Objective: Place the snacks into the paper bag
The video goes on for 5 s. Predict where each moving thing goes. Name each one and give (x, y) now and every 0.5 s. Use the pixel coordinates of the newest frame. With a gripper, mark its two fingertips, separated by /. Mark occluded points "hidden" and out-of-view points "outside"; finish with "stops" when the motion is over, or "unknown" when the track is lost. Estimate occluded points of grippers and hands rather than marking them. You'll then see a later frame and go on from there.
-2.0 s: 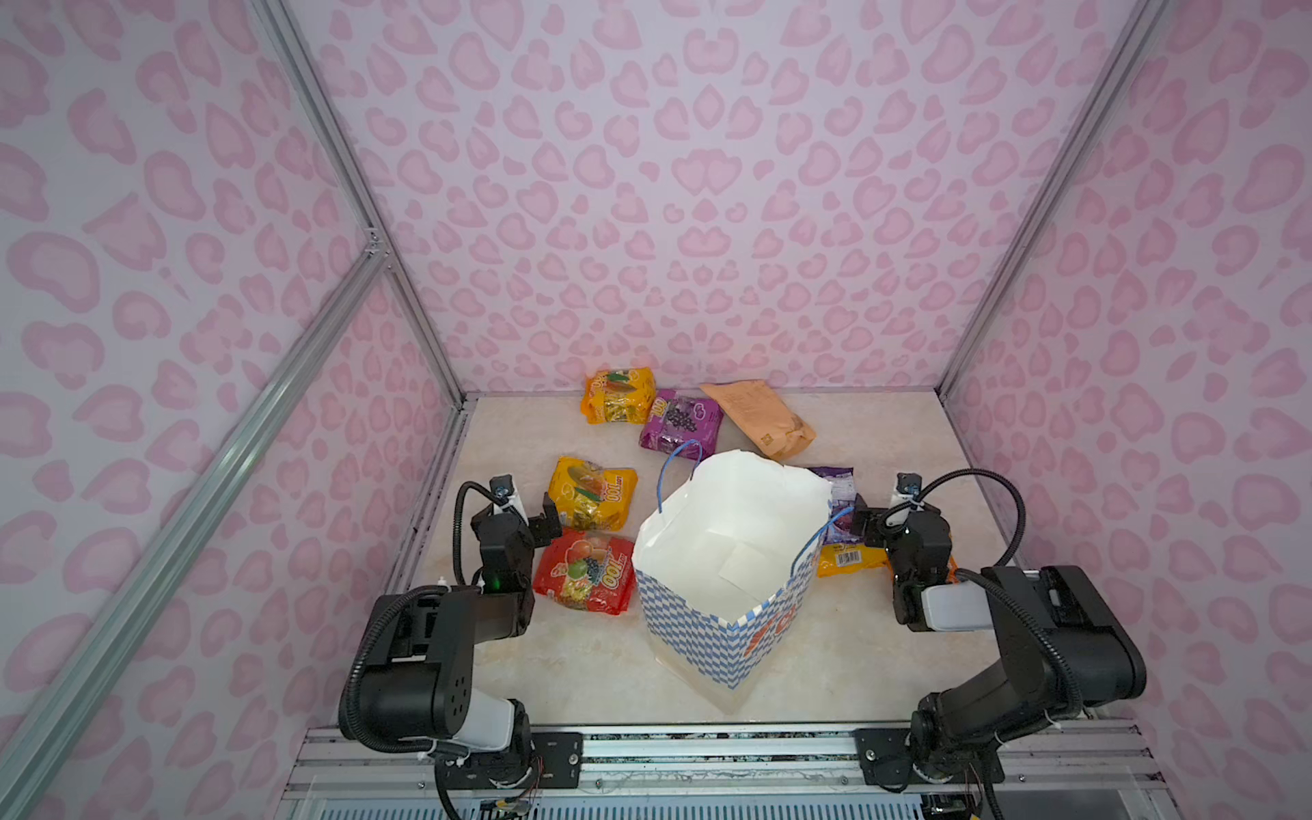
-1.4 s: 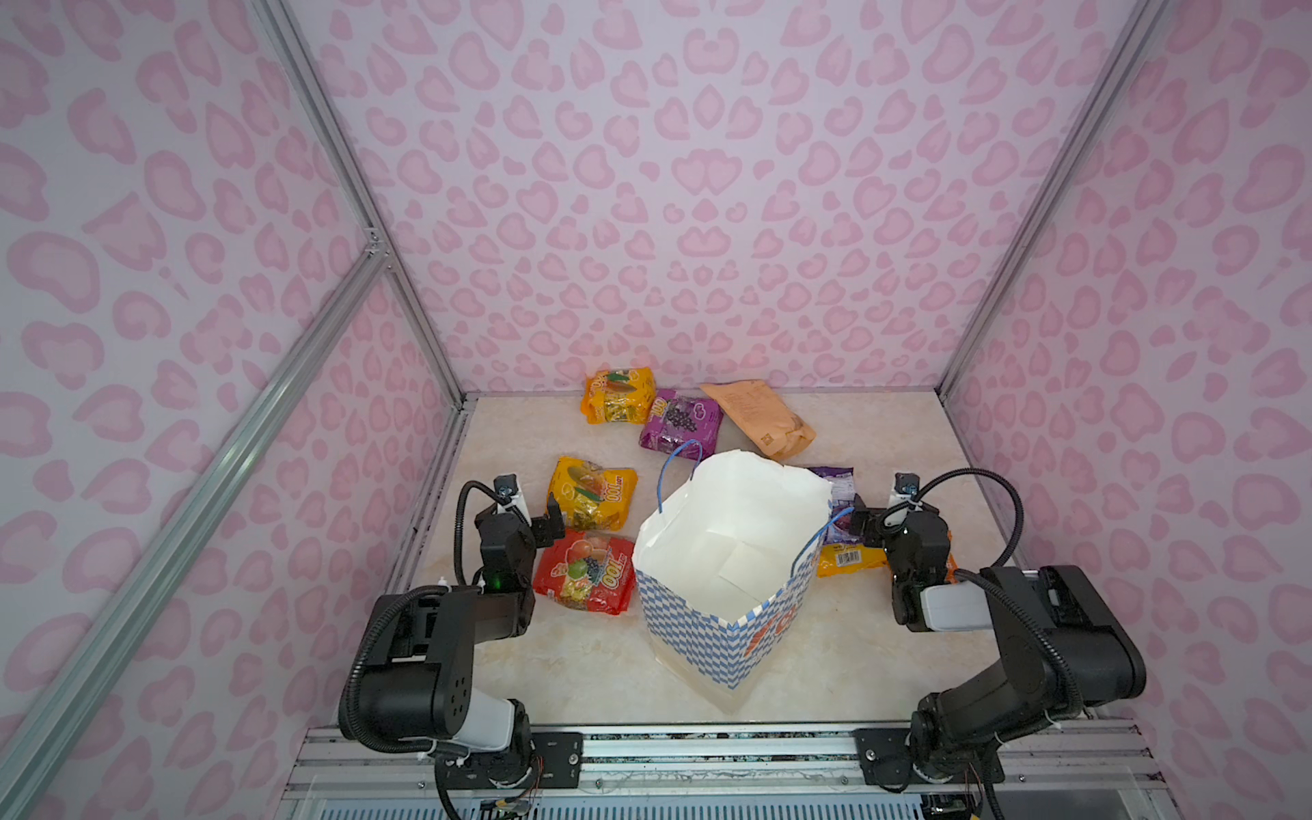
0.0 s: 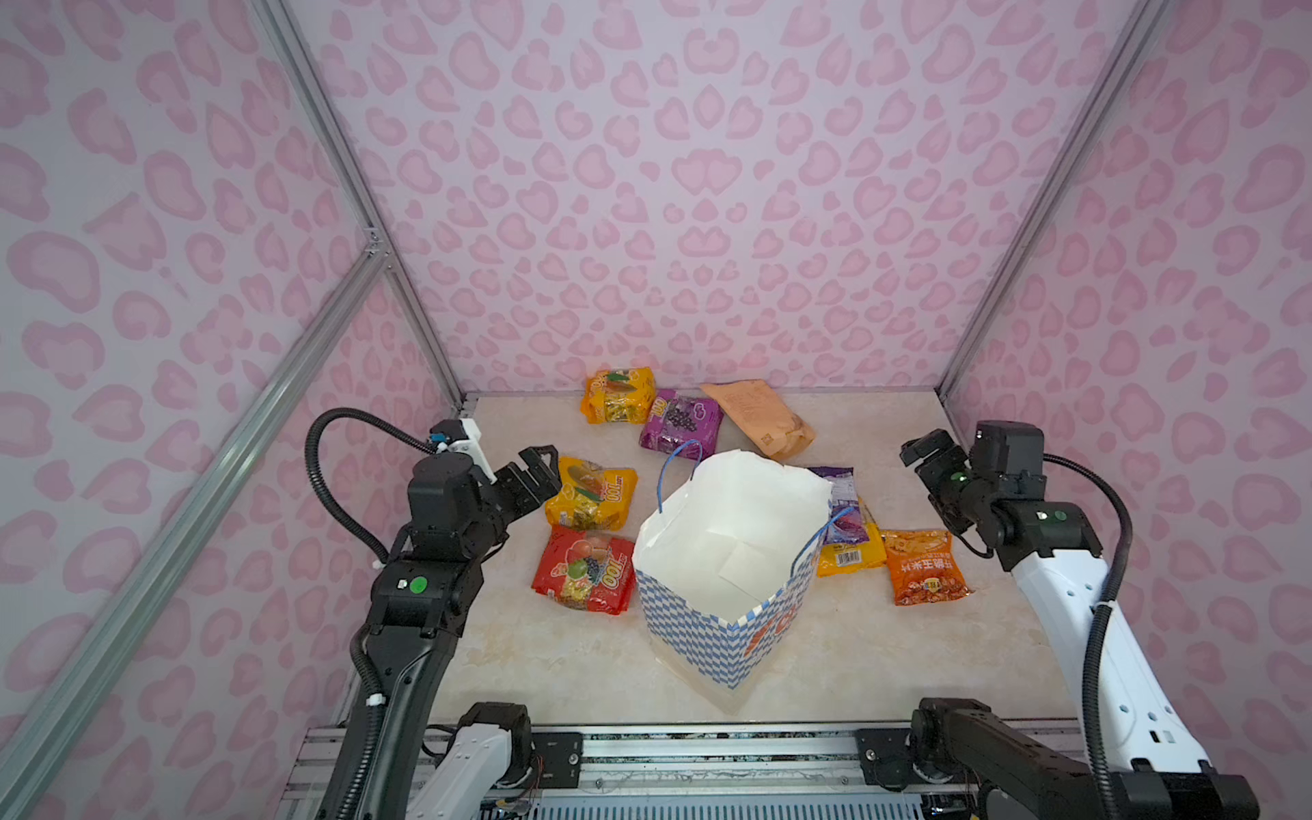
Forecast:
blue checkered paper bag: (730, 568) (730, 568) (730, 570) (729, 571) (735, 550) (786, 478) (862, 429) (911, 416) (940, 437) (939, 453) (927, 460)
yellow snack pack with barcode: (838, 535) (838, 535) (838, 535) (838, 535) (838, 535) (838, 535) (838, 535) (838, 533) (840, 531) (844, 531) (810, 521)
orange snack pack: (925, 566) (925, 566) (925, 566) (925, 566) (925, 566) (925, 566) (925, 566) (925, 566) (926, 573) (907, 592) (897, 602)
small purple and white packet: (830, 502) (830, 502) (830, 502) (830, 502) (830, 502) hidden (793, 482) (797, 478) (806, 473) (809, 468) (795, 462)
robot's left gripper: (509, 476)/(556, 450) (551, 504)/(600, 500) (538, 522)/(591, 519) (533, 530)/(586, 526) (531, 540)/(584, 534) (526, 545)/(580, 538) (530, 546)/(584, 539) (578, 543)/(630, 543) (747, 546)/(795, 558) (797, 542)/(836, 543) (785, 527)/(786, 527)
robot's right gripper: (905, 446)/(936, 494) (830, 461)/(868, 499) (820, 515)/(847, 535) (825, 523)/(832, 527) (818, 480)/(819, 481) (858, 354)/(859, 356) (968, 335)/(968, 337) (1030, 374)/(1030, 375) (1053, 406)/(1053, 407) (1030, 435)/(1031, 437) (1015, 441)/(1015, 442)

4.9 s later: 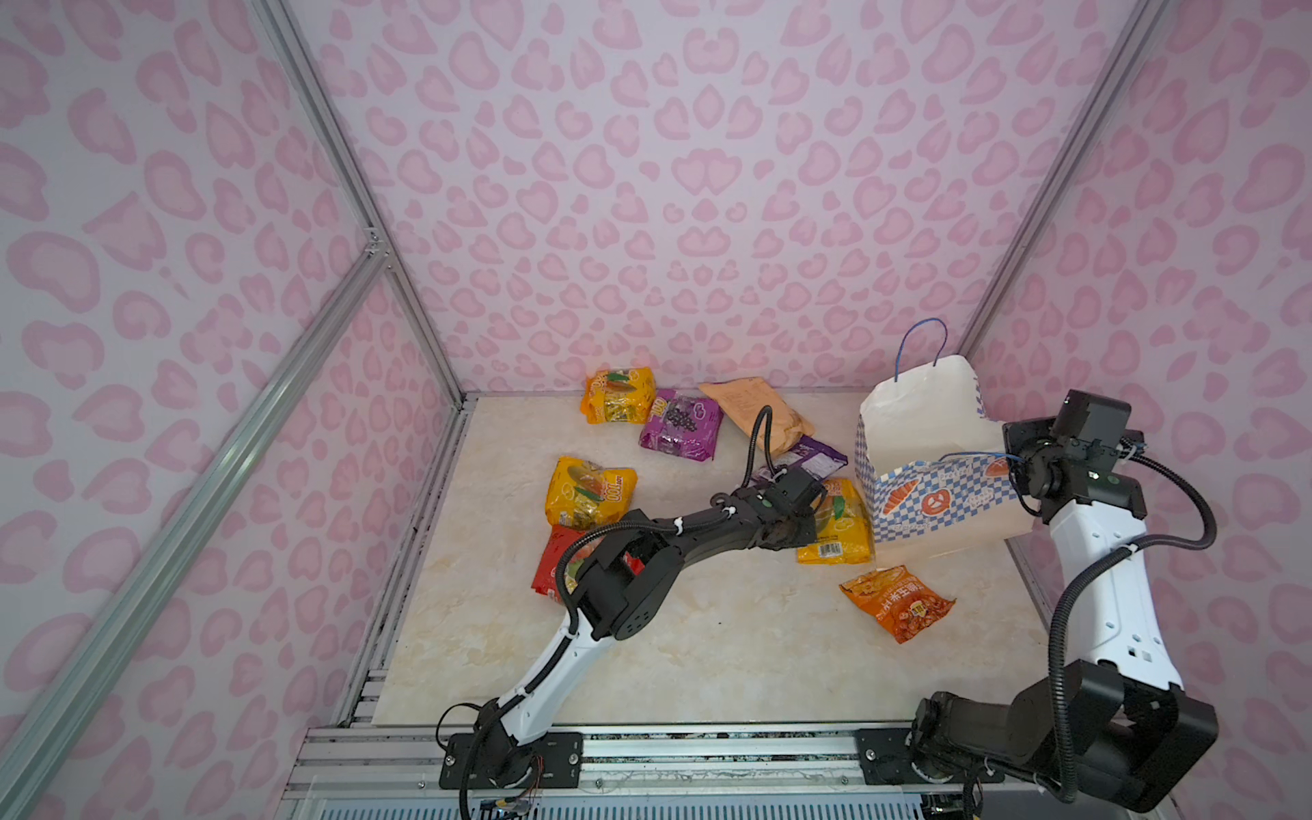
blue checkered paper bag: (935, 461) (896, 453) (896, 451) (897, 449) (897, 446) (895, 445) (889, 446) (875, 454) (838, 487) (812, 512) (814, 511)
yellow snack pack with barcode: (832, 523) (720, 515) (687, 506) stops
orange snack pack: (896, 601) (900, 609) (900, 609) (902, 609) (903, 609) (892, 602) (861, 584) (792, 531) (674, 474) (608, 457) (610, 450)
small purple and white packet: (808, 461) (744, 467) (746, 474) (745, 473) (743, 472) stops
robot's left gripper: (796, 533)/(802, 533) (686, 512)/(688, 512) (691, 507)/(734, 506) (825, 588)/(863, 613) (840, 594)/(874, 612) (855, 611)/(875, 621) (859, 598)/(860, 598) (770, 519)/(771, 520) (641, 459)/(642, 458) (601, 466)/(633, 451) (625, 479)/(677, 475)
robot's right gripper: (1018, 440)/(1018, 442) (1003, 445)/(1003, 447) (997, 445)/(997, 447) (991, 449)/(991, 450) (992, 448)/(992, 449) (991, 449)/(991, 450) (990, 451)/(990, 452) (984, 449)/(984, 451) (944, 452)/(944, 453) (895, 446)/(906, 463) (912, 412)/(959, 450)

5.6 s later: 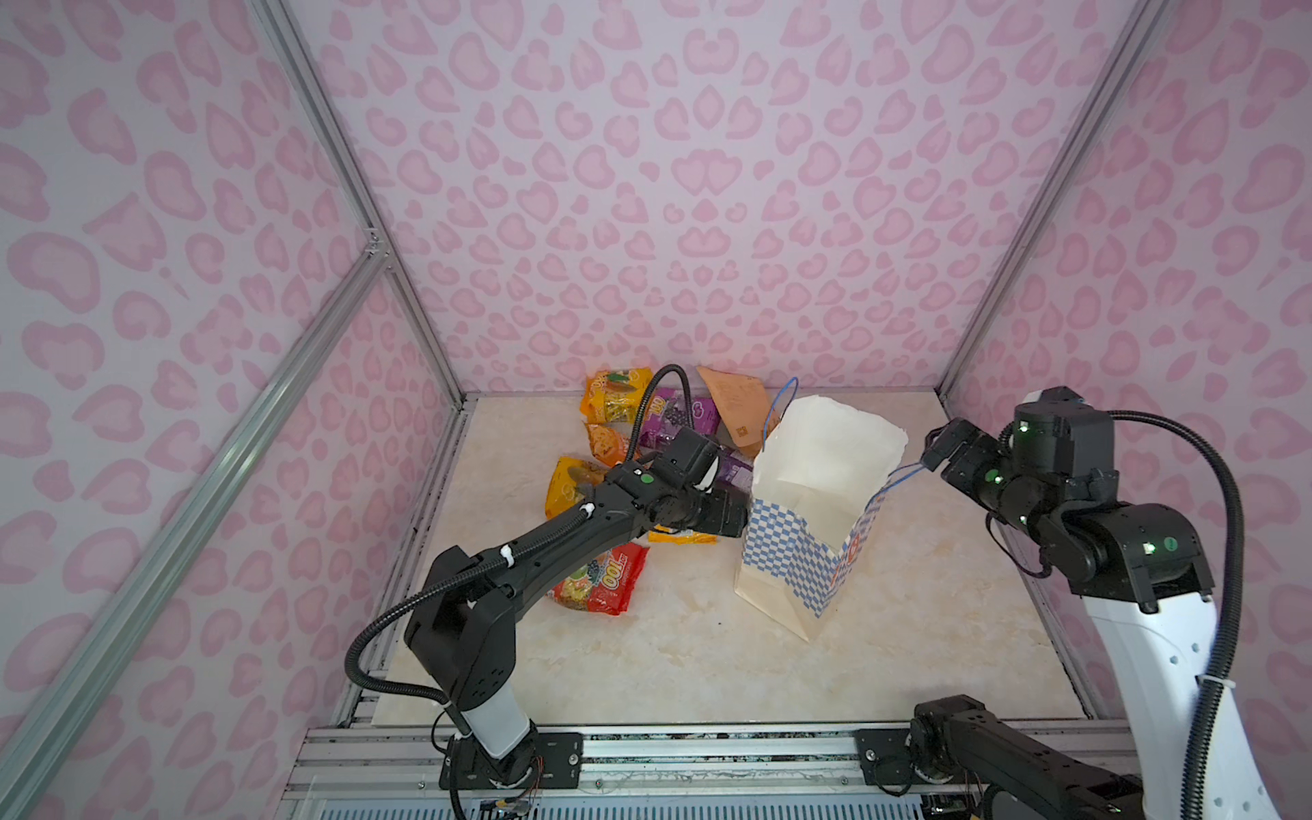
blue checkered paper bag: (816, 510) (843, 521) (855, 523) stops
robot's left gripper: (698, 513)/(748, 520) (728, 540)/(780, 551) (740, 552)/(793, 564) (732, 549)/(786, 559) (715, 518)/(768, 518) (722, 462)/(768, 445) (722, 437)/(759, 419) (721, 431)/(755, 412) (729, 423)/(748, 410) (743, 414)/(744, 413) (743, 412)/(744, 411)
robot's right gripper: (932, 436)/(989, 475) (918, 459)/(957, 488) (958, 461)/(989, 484) (963, 459)/(981, 472) (955, 463)/(957, 464) (945, 461)/(947, 463) (941, 467)/(942, 468) (934, 471)/(936, 472) stops

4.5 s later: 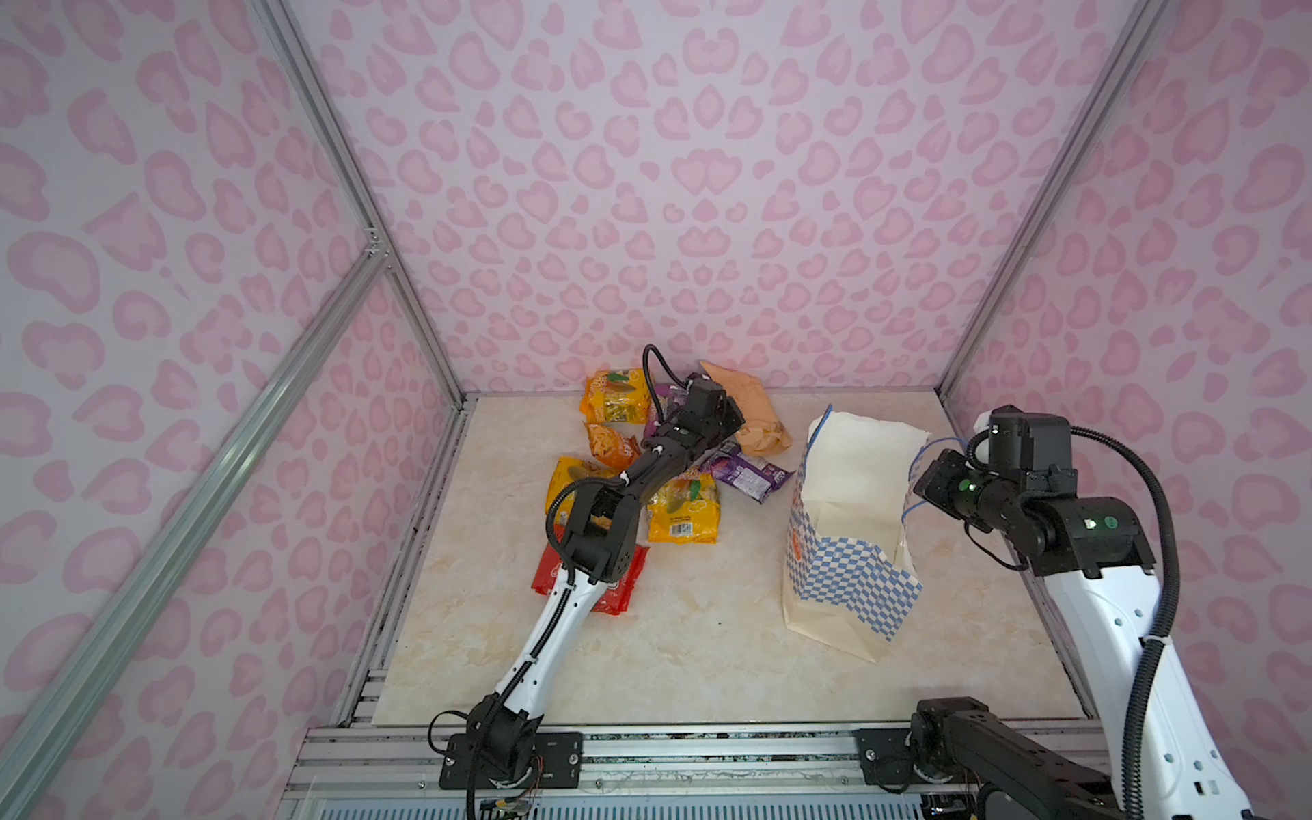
tan snack pouch: (748, 410) (750, 408) (715, 295) (773, 330) (846, 385) (886, 433) (877, 469) (868, 506) (861, 538) (860, 534) (856, 527)
robot's left gripper: (743, 414)/(744, 413) (743, 412)/(744, 411) (706, 321)/(707, 321) (749, 361)/(751, 361) (843, 410)/(845, 410) (870, 449)/(873, 449) (862, 494)/(865, 495) (861, 513)/(864, 514) (850, 533)/(854, 534) (843, 509)/(883, 518) (800, 458)/(873, 479)

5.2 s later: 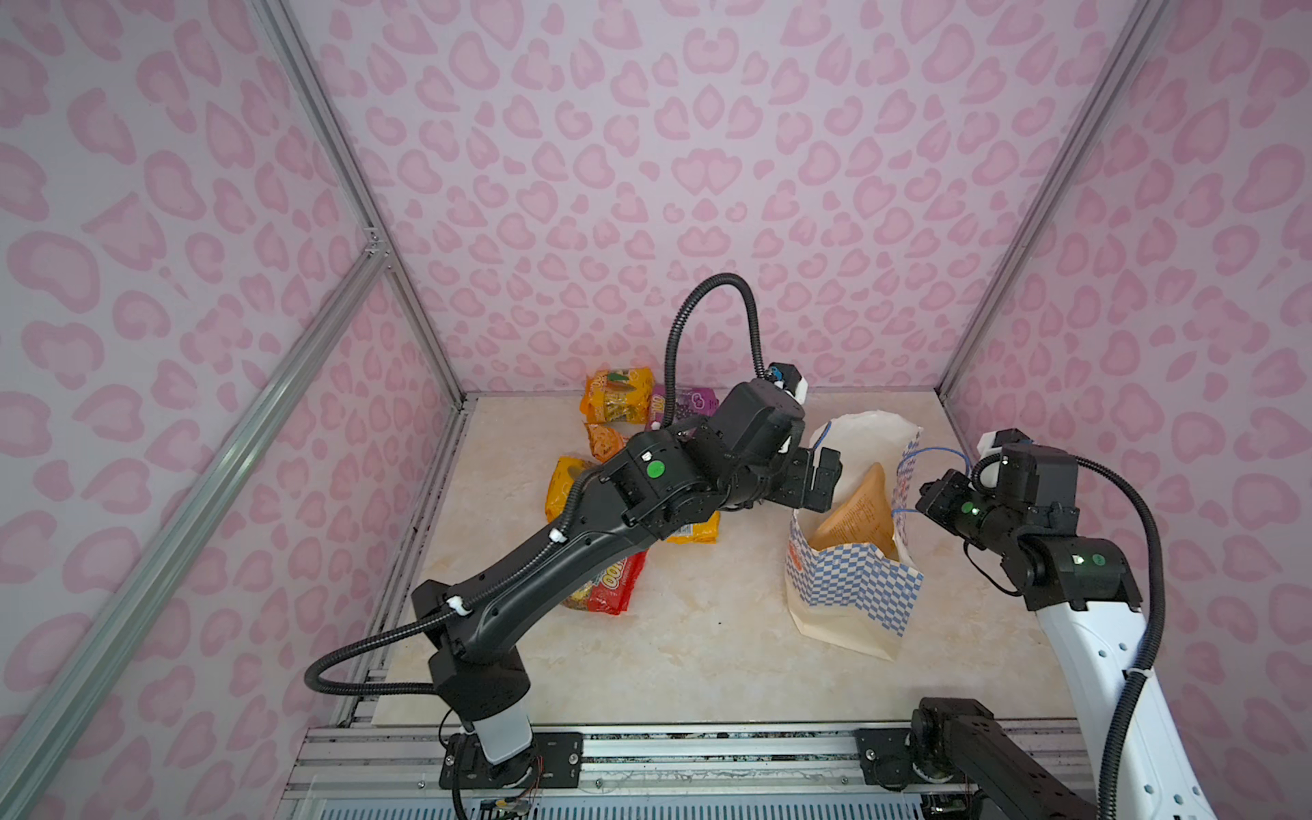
blue checkered paper bag: (855, 533) (835, 524) (802, 509) (808, 508) (819, 508) stops
tan snack pouch: (855, 525) (838, 518) (809, 507) stops
robot's left gripper: (773, 454)/(842, 471) (814, 449)/(839, 454) (776, 419)/(778, 419) (764, 438)/(766, 438) (796, 459)/(816, 462) (645, 436)/(704, 434) (625, 523)/(674, 514) (643, 537)/(684, 524) (657, 532)/(688, 513) (674, 529)/(691, 510) (684, 521)/(685, 520)
robot's right gripper: (923, 488)/(925, 488) (928, 490)/(929, 491) (892, 459)/(893, 459) (877, 434)/(879, 434) (926, 462)/(927, 463) (921, 456)/(922, 457) (917, 454)/(918, 455) (914, 461)/(915, 462) (911, 466)/(912, 467) stops

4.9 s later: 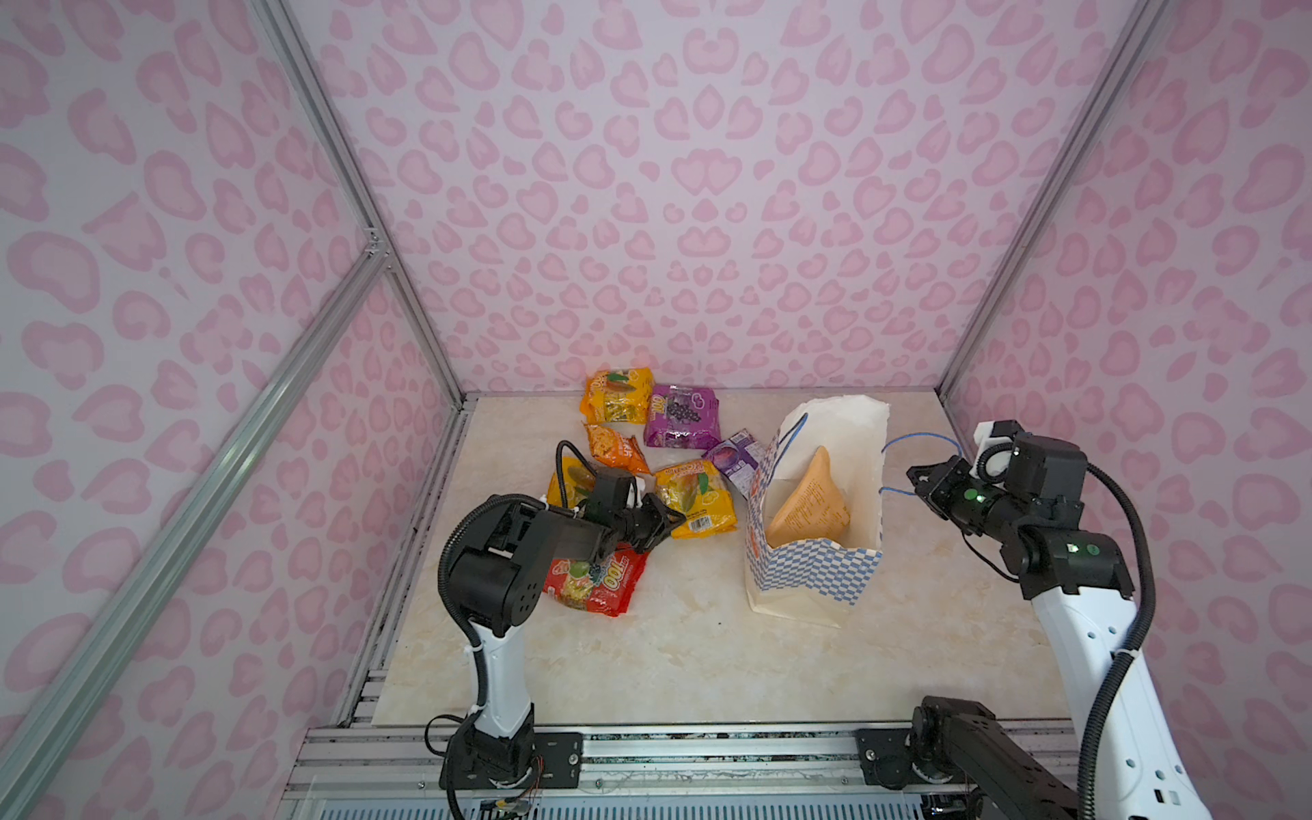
yellow snack pack with barcode: (693, 498) (685, 484) (671, 458) (675, 424) (752, 377) (857, 418) (844, 483) (842, 525) (843, 539) stops
robot's left gripper: (682, 524)/(686, 519) (683, 503)/(685, 502) (659, 477)/(660, 477) (651, 422)/(654, 422) (750, 365)/(752, 365) (850, 407)/(853, 408) (849, 467)/(851, 468) (837, 507)/(839, 508) (834, 527)/(836, 529) (832, 513)/(858, 535) (814, 449)/(873, 486)

